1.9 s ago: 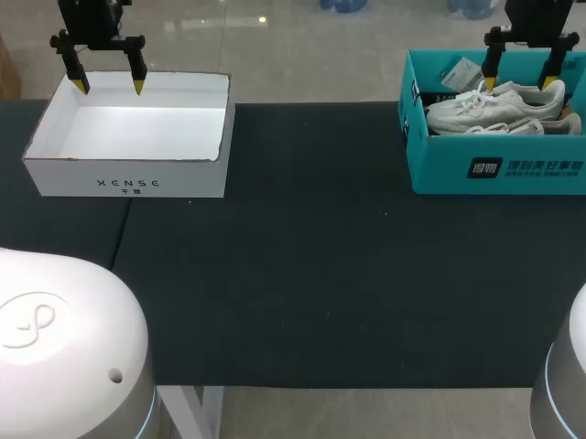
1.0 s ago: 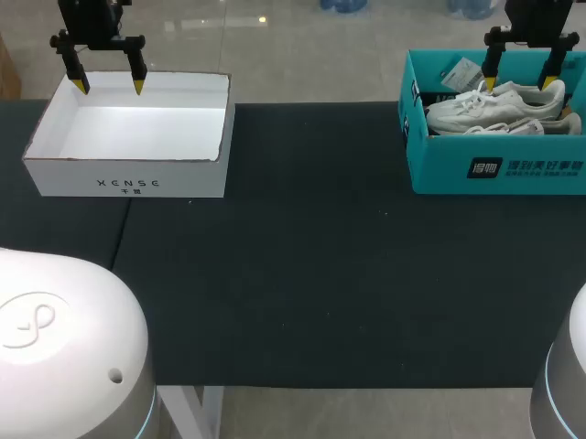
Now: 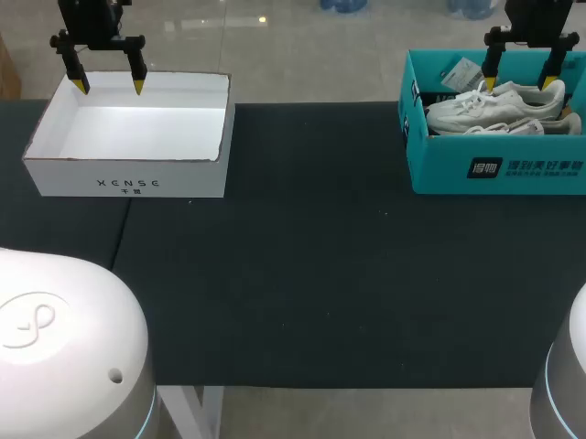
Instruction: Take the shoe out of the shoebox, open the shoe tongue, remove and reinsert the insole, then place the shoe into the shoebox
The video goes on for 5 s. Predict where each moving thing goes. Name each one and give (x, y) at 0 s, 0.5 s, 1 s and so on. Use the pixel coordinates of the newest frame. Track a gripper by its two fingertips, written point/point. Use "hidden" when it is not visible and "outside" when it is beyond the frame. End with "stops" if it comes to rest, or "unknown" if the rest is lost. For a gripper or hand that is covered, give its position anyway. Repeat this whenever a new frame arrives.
robot's right gripper: (490, 91)/(535, 91) (490, 91)/(535, 91) (490, 91)/(535, 91) (493, 92)/(538, 91) (545, 113)/outside (560, 112)/outside (559, 110)/outside (555, 124)/outside (554, 130)/outside (551, 134)/(584, 131) (566, 132)/(573, 131)

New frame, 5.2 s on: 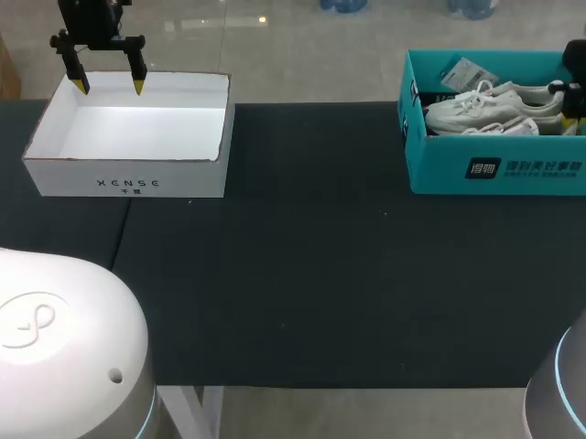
white sneaker: (504, 141) (517, 124) (525, 73) (523, 60) (512, 67) (456, 100) (419, 141) (383, 181) (369, 200) (368, 207) (365, 216)
robot's right gripper: (567, 129)/(571, 129) (580, 96)/(584, 96) outside outside outside (517, 63)/(522, 64) (465, 125)/(471, 125) (444, 162)/(450, 163) (445, 163)/(451, 164) (442, 180)/(448, 182) (444, 194)/(450, 196)

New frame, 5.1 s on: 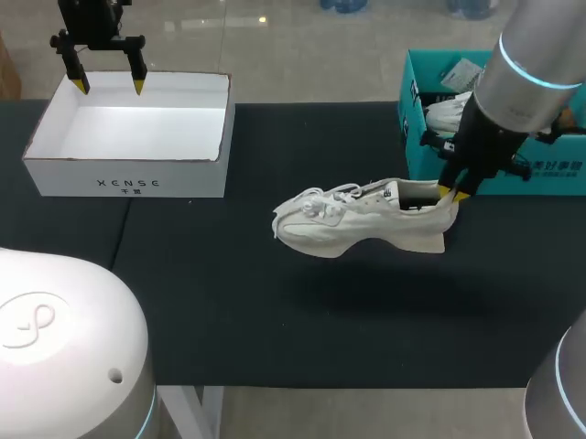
white sneaker: (364, 218) (362, 240) (360, 248) (359, 256) stops
robot's right gripper: (444, 197)/(449, 199) (436, 223)/(440, 225) (432, 240)/(437, 242) (428, 245)/(433, 247) (406, 209)/(443, 221) (389, 218)/(431, 214) (404, 229)/(429, 209) (450, 231)/(452, 196) (453, 235)/(442, 196) (448, 232)/(436, 192) (455, 228)/(439, 184)

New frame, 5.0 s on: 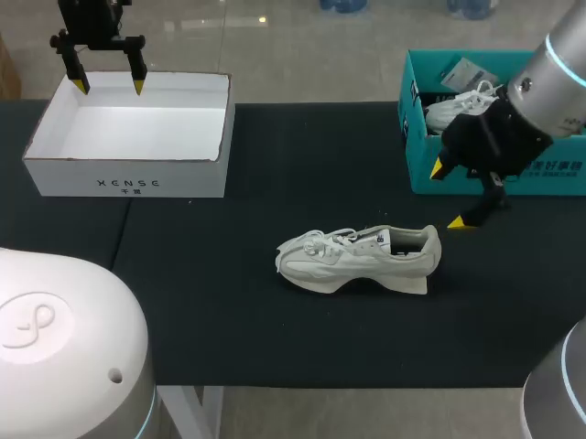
robot's right gripper: (455, 228)/(439, 184) (473, 244)/(457, 197) (468, 262)/(457, 216) (458, 278)/(449, 235) (457, 281)/(453, 241) (450, 279)/(446, 240) (428, 282)/(424, 244) (422, 281)/(418, 244) (417, 282)/(413, 244) (412, 283)/(409, 249) (412, 283)/(409, 249)

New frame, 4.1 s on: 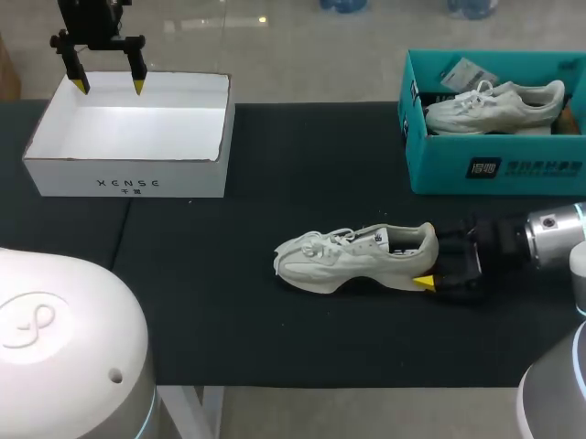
robot's left gripper: (90, 93)/(137, 93) (90, 93)/(137, 93) (102, 93)/(149, 91) (180, 153)/(228, 162) (177, 166)/(227, 178) (210, 203)/(261, 206) (290, 221)/(340, 228) (336, 234)/(385, 243) (333, 222)/(380, 231) (343, 238)/(388, 248) (345, 242)/(381, 249)

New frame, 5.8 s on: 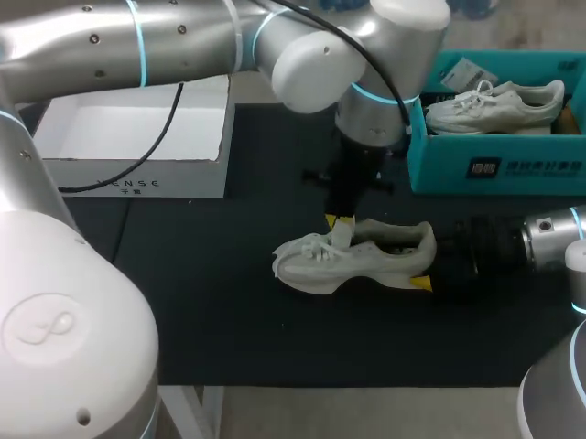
robot's left gripper: (333, 225)/(334, 225) (330, 234)/(349, 236) (316, 231)/(316, 231) (299, 236)/(313, 237) (299, 194)/(346, 209) (300, 180)/(336, 212) (328, 176)/(346, 219) (365, 211)/(371, 227) (379, 233)/(379, 233) (376, 238)/(376, 238) (378, 260)/(378, 260)

